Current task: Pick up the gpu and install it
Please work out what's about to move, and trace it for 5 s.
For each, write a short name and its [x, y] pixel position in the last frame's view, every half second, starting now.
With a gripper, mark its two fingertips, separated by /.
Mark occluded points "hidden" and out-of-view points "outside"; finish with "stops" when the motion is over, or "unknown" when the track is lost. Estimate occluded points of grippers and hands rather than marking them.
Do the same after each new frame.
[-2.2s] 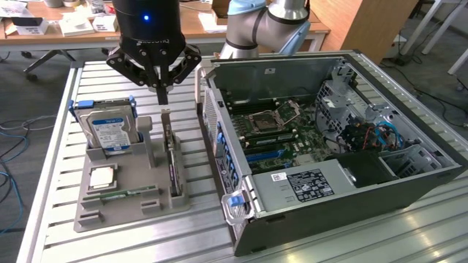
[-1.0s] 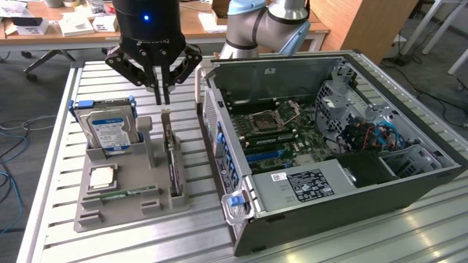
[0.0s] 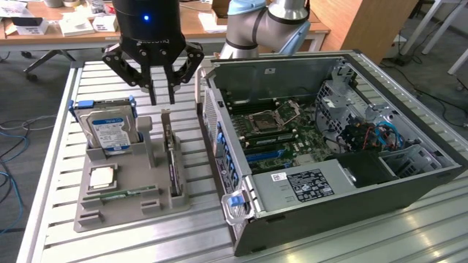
gripper: [171, 102]/[155, 103] [172, 105]/[156, 106] [172, 109]/[156, 110] [172, 113]/[157, 114] [172, 113]/[157, 114] [174, 113]/[155, 114] [175, 115]/[155, 116] [175, 118]/[156, 120] [175, 121]/[156, 123] [176, 124]/[157, 125] [176, 127]/[157, 129]

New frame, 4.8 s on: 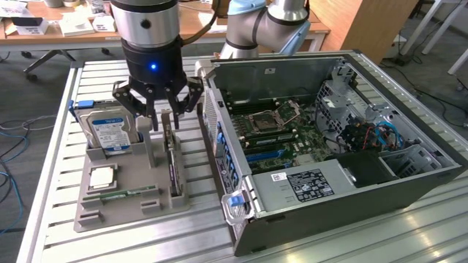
gripper: [176, 127]/[157, 128] [176, 128]/[157, 129] [176, 130]/[158, 132] [177, 133]/[158, 135] [177, 136]/[159, 138] [177, 139]/[159, 141] [177, 141]/[160, 143] [177, 142]/[160, 144] [178, 145]/[160, 146] [178, 148]/[161, 150] [178, 151]/[161, 153]

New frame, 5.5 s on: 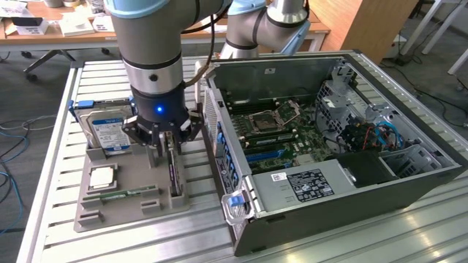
gripper: [179, 152]/[161, 154] [179, 154]/[162, 156] [179, 156]/[162, 158] [179, 158]/[162, 159] [179, 159]/[163, 161] [179, 160]/[163, 162] [179, 161]/[163, 163] stops

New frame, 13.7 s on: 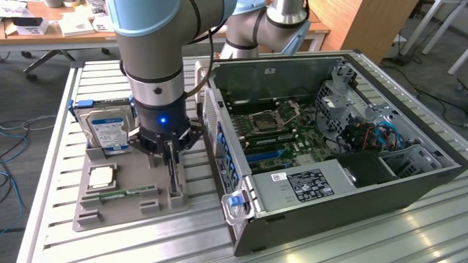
graphics card: [170, 152] [170, 148] [169, 145] [169, 141] [168, 138] [168, 134] [168, 131] [167, 127] [167, 124] [166, 121] [166, 118]
gripper: [176, 161]/[167, 163] [175, 158]/[167, 159] [175, 153]/[166, 155] [174, 148]/[165, 149] [174, 144]/[165, 145] [173, 140]/[164, 141] [173, 136]/[163, 137] [172, 132]/[163, 134] [172, 129]/[162, 130] [172, 126]/[162, 128] [171, 123]/[161, 125]

